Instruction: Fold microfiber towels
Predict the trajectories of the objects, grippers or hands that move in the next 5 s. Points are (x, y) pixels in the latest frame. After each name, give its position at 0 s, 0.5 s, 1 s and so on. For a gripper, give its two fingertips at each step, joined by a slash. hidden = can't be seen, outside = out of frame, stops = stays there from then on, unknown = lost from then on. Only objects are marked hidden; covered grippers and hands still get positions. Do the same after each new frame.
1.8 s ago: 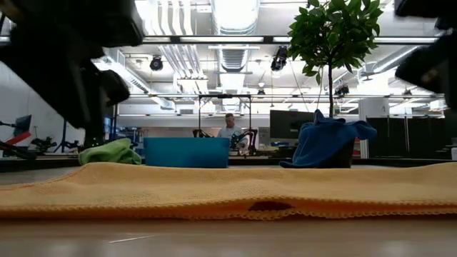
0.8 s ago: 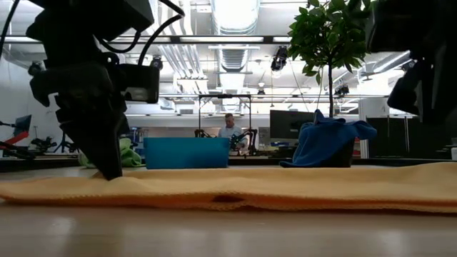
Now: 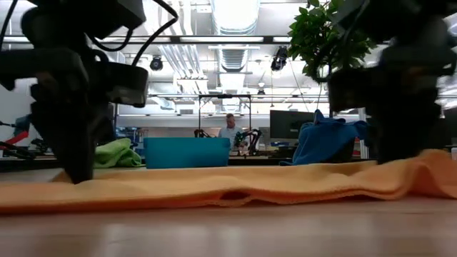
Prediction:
orange microfiber towel: (236, 186) (171, 194) (170, 194) (169, 193) (190, 186) (187, 184) (210, 200) (228, 213) stops
robot's left gripper: (74, 192)/(73, 192) (16, 176)/(15, 176) (156, 71)/(156, 71) (298, 138)/(298, 138) (263, 170)/(263, 170) (239, 132)/(239, 132) (143, 194)/(143, 194) (167, 104)/(167, 104) outside (79, 167)/outside (120, 147)/outside
robot's right gripper: (384, 200)/(383, 203) (328, 180)/(329, 181) (343, 104)/(341, 110) (400, 16)/(397, 33) (404, 0)/(402, 21) (396, 59)/(397, 68) (404, 56)/(400, 65) (425, 45)/(414, 55) (413, 17)/(405, 38) outside outside/(444, 225)

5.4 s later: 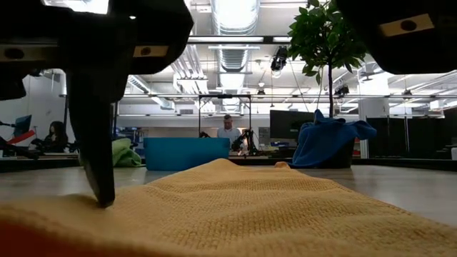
orange microfiber towel: (228, 213) (234, 212) (240, 170) (232, 115) (240, 112) (266, 139) (260, 153) (249, 161) (247, 164) (244, 163) (240, 164)
robot's left gripper: (96, 192)/outside (23, 234)/outside (19, 191)/(18, 191) outside outside (133, 84)/(133, 84) (183, 100)/(183, 100) (194, 127)/(194, 127) (207, 135)/(207, 135) (210, 136)/(210, 136) (222, 125)/(222, 125)
robot's right gripper: outside outside (386, 188)/(386, 188) outside outside (357, 49)/(357, 49) (314, 98)/(314, 98) (298, 137)/(298, 137) (294, 143)/(294, 143) (294, 147)/(294, 147) (303, 159)/(303, 159)

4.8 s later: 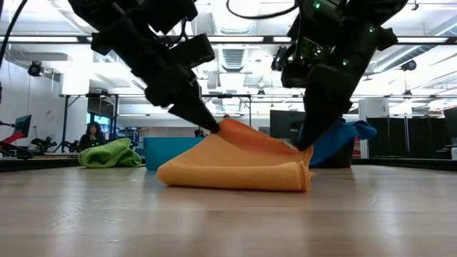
orange microfiber towel: (236, 162) (245, 167) (249, 169) (250, 170) (255, 171) (272, 173) (273, 173) (275, 174) (278, 171) (283, 153) (289, 152)
robot's left gripper: (217, 129)/(217, 129) (222, 127)/(222, 128) (221, 127)/(225, 126) (192, 172)/(193, 172) (190, 174)/(190, 173) (190, 129)/(189, 126) (214, 115)/(205, 108) (223, 183)/(214, 191) (212, 199)/(212, 200) (175, 144)/(175, 143) (153, 135)/(153, 135)
robot's right gripper: (299, 155)/(299, 155) (302, 158)/(302, 158) (305, 153)/(309, 153) (266, 145)/(270, 148) (266, 158)/(266, 158) (282, 105)/(282, 105) (317, 140)/(302, 144) (341, 203)/(318, 194) (329, 196)/(328, 196) (347, 141)/(346, 141) (376, 88)/(362, 99)

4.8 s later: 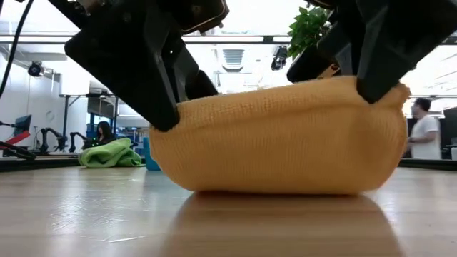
orange microfiber towel: (280, 141) (303, 170) (303, 143) (305, 137) (306, 131) (309, 127) (312, 130) (315, 142) (318, 153) (313, 161) (308, 168)
robot's left gripper: (164, 119)/(164, 119) (158, 133)/(158, 133) (159, 71)/(159, 71) (179, 87)/(179, 87) (195, 75)/(195, 75) (202, 69)/(202, 69) (225, 80)/(225, 80) (230, 116)/(230, 116) (240, 124)/(240, 124) (247, 146)/(247, 146) (248, 147)/(248, 147)
robot's right gripper: (361, 112)/(359, 114) (354, 107)/(337, 119) (351, 227)/(350, 227) (355, 217)/(355, 217) (329, 178)/(329, 178) (312, 210)/(312, 210) (332, 215)/(332, 215) (339, 202)/(339, 202) (342, 159)/(342, 159) (306, 105)/(306, 105) (331, 183)/(331, 183)

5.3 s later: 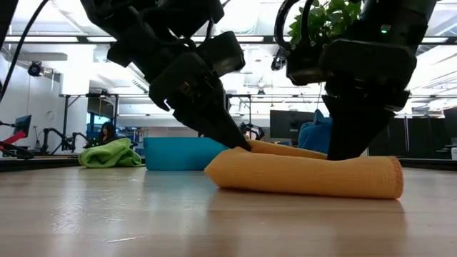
orange microfiber towel: (306, 172) (303, 171) (302, 171) (306, 171) (315, 173) (316, 173) (316, 177) (313, 177) (310, 176) (304, 175) (306, 176)
robot's left gripper: (247, 149)/(247, 149) (249, 132)/(248, 128) (261, 122)/(248, 117) (254, 143)/(246, 142) (256, 143)/(248, 141) (248, 172)/(239, 173) (247, 173)/(239, 173) (248, 159)/(240, 157) (265, 136)/(262, 132) (281, 162)/(282, 163) (255, 183)/(254, 184)
robot's right gripper: (328, 184)/(328, 184) (316, 157)/(316, 157) (266, 133)/(274, 139) (294, 170)/(297, 171) (300, 171)/(302, 173) (297, 165)/(300, 169) (350, 169)/(339, 171) (415, 168)/(390, 174) (331, 40)/(365, 97) (303, 80)/(365, 145) (318, 140)/(378, 189)

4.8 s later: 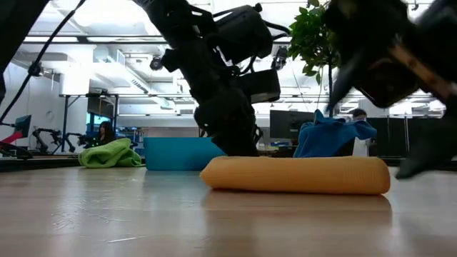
orange microfiber towel: (296, 175) (321, 178) (305, 178) (284, 176) (272, 176) (268, 176) (272, 175) (274, 175) (275, 175) (280, 175) (280, 175)
robot's left gripper: (258, 181)/(258, 182) (249, 186)/(248, 185) (240, 179)/(240, 178) (231, 182)/(233, 179) (193, 172)/(193, 167) (221, 172)/(221, 169) (218, 191)/(218, 191) (224, 191)/(225, 190) (223, 193)/(224, 192) (217, 227)/(217, 227) (218, 226)/(219, 226)
robot's right gripper: (322, 127)/(390, 186) (309, 122)/(356, 163) (316, 76)/(376, 141) (300, 142)/(357, 191) (321, 104)/(371, 153) (331, 155)/(395, 210) (306, 160)/(360, 208) (292, 161)/(340, 203) (292, 165)/(341, 206) (288, 162)/(336, 204) (295, 164)/(334, 198)

